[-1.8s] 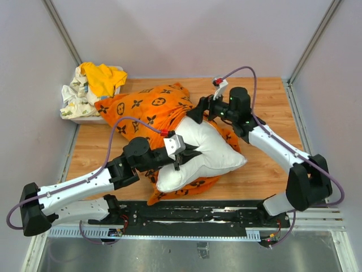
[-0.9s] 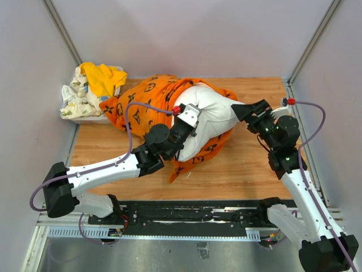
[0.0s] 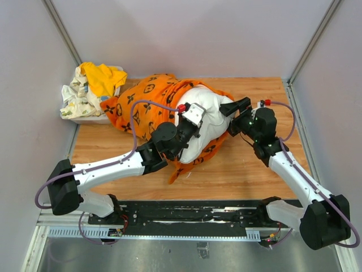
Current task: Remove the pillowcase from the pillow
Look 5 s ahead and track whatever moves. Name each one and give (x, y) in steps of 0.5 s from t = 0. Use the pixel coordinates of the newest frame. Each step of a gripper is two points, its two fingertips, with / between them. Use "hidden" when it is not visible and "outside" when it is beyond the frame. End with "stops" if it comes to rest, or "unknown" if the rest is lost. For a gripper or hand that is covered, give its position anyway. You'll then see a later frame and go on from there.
white pillow: (172, 113) (173, 114) (176, 116) (183, 120) stops
robot's left gripper: (206, 110)/(206, 111) (205, 122)/(205, 123) (195, 120)/(211, 137) (185, 122)/(197, 145) (189, 111)/(205, 127) (185, 105)/(202, 117) (168, 102)/(185, 111) (150, 105)/(169, 110) (157, 104)/(176, 110) (200, 119)/(211, 135) (204, 123)/(206, 125)
robot's right gripper: (215, 106)/(219, 120) (207, 105)/(210, 113) (215, 114)/(215, 114) (227, 121)/(228, 122) (227, 123)/(229, 124) (227, 123)/(229, 123) (226, 122)/(228, 122) (233, 122)/(234, 122) (228, 122)/(229, 123) stops

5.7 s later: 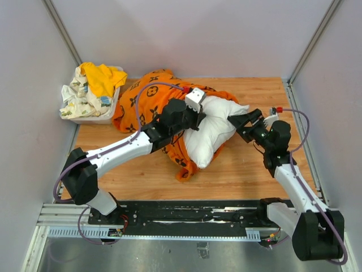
white pillow: (182, 116) (183, 111) (182, 109) (182, 110) (182, 112) (203, 111) (207, 112) (208, 112) (207, 110) (211, 114) (206, 113)
orange patterned pillowcase: (163, 114) (163, 113) (163, 112) (163, 112) (163, 113) (181, 112) (184, 113) (183, 113) (173, 114) (175, 123) (171, 123)
robot's left gripper: (204, 114)/(205, 114) (204, 103)/(204, 104) (204, 102)/(204, 102) (206, 110)/(206, 110) (193, 108)/(209, 116) (163, 97)/(181, 109) (150, 109)/(168, 109) (150, 108)/(152, 107) (125, 107)/(125, 107) (117, 109)/(137, 105) (156, 87)/(174, 89)
robot's right gripper: (227, 117)/(233, 127) (231, 122)/(235, 131) (213, 119)/(217, 128) (211, 117)/(215, 126) (208, 127)/(209, 128) (240, 124)/(240, 125) (238, 123)/(239, 124) (237, 123)/(237, 124) (246, 115)/(247, 117) (253, 112)/(254, 113) (240, 109)/(241, 110)

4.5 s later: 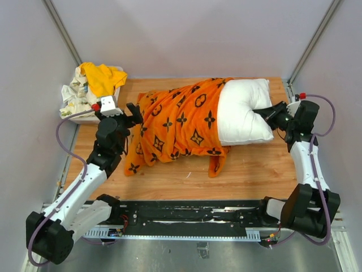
white pillow: (212, 114) (206, 113) (201, 116) stops
orange patterned pillowcase: (175, 123) (171, 123) (167, 126) (162, 130) (163, 133) (164, 134) (165, 135) (161, 137) stops
robot's left gripper: (116, 109)/(137, 105) (155, 87)/(173, 88) (164, 96)/(164, 96) (142, 100)/(143, 100) (123, 105)/(128, 102) (152, 103)/(169, 103) (169, 105)/(169, 105) (141, 110)/(141, 110) (135, 114)/(150, 110) (142, 101)/(160, 102) (164, 110)/(181, 117)
robot's right gripper: (253, 112)/(254, 113) (240, 109)/(241, 110) (240, 113)/(241, 114) (241, 116)/(241, 117) (241, 115)/(242, 115) (241, 115)/(242, 115) (241, 115)/(242, 116) (242, 115)/(243, 116) (242, 116)/(243, 116) (243, 116)/(244, 117) (239, 115)/(240, 116)

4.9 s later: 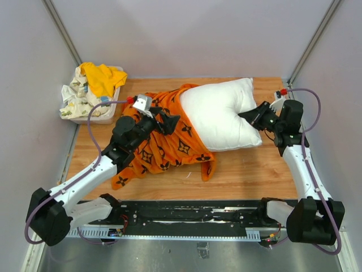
white pillow: (202, 118) (202, 118) (202, 117) (203, 116) (203, 114) (198, 113) (196, 112) (185, 100) (174, 79) (176, 73) (176, 70)
orange patterned pillowcase: (161, 137) (161, 137) (158, 136) (156, 135) (157, 133) (152, 129) (152, 126) (149, 120) (150, 116) (152, 115) (153, 115)
robot's left gripper: (162, 108)/(180, 115) (166, 115)/(173, 117) (152, 112)/(152, 112) (135, 115)/(147, 114) (181, 120)/(198, 137) (212, 131)/(226, 151) (218, 125)/(231, 141) (214, 114)/(215, 115) (173, 65)/(175, 65) (186, 69)/(188, 69) (185, 65)/(187, 65)
robot's right gripper: (239, 115)/(240, 116) (239, 115)/(240, 116) (244, 116)/(245, 116) (249, 114)/(249, 115) (238, 110)/(239, 111) (235, 111)/(236, 112) (232, 111)/(233, 111) (226, 102)/(239, 108) (218, 110)/(230, 111) (176, 121)/(188, 115) (178, 122)/(178, 121)

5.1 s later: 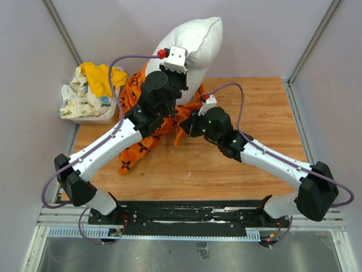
white pillow: (176, 70) (170, 62) (169, 61) (169, 61) (169, 61) (168, 61) (164, 60) (158, 58) (152, 56) (158, 54) (172, 69)
orange patterned pillowcase: (153, 114) (160, 116) (159, 115) (159, 114) (159, 114) (159, 114) (162, 115) (170, 115) (177, 116) (195, 108) (214, 107)
robot's left gripper: (184, 63)/(186, 64) (174, 49)/(176, 49) (178, 42)/(180, 43) (179, 43)/(181, 43) (179, 43)/(181, 43) (178, 43)/(181, 43) (177, 43)/(179, 43) (172, 35)/(175, 35) (150, 27)/(152, 27) (153, 26)/(156, 26) (166, 37)/(168, 37)
robot's right gripper: (181, 124)/(181, 124) (201, 119)/(217, 120) (175, 140)/(189, 135) (158, 139)/(167, 135) (162, 137)/(163, 137) (162, 143)/(178, 137) (157, 137)/(158, 136) (168, 164)/(169, 164) (208, 141)/(208, 141) (228, 113)/(229, 113) (245, 84)/(245, 84)

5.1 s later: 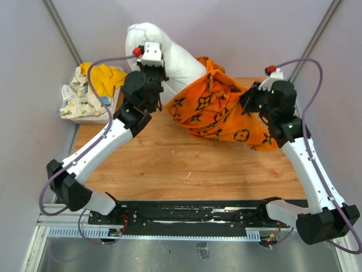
white pillow: (175, 73) (155, 85) (141, 98) (140, 97) (140, 96) (136, 94) (137, 94) (137, 93) (137, 93) (134, 95) (131, 96)
orange patterned pillowcase: (217, 108) (192, 123) (185, 126) (185, 127) (184, 128) (180, 128) (180, 128) (181, 128) (183, 128) (193, 124) (204, 120)
robot's left gripper: (160, 52)/(162, 52) (131, 72)/(133, 72) (114, 88)/(116, 87) (114, 94)/(116, 93) (116, 90)/(118, 89) (112, 87)/(114, 87) (114, 87)/(116, 86) (115, 87)/(117, 86) (115, 87)/(117, 86) (110, 87)/(113, 86) (100, 93)/(102, 93)
robot's right gripper: (238, 96)/(238, 96) (209, 128)/(227, 124) (207, 121)/(217, 115) (208, 113)/(219, 119) (206, 118)/(218, 125) (211, 116)/(221, 122) (207, 115)/(216, 118) (201, 124)/(207, 126) (214, 123)/(215, 123) (248, 123)/(248, 124) (271, 112)/(271, 113)

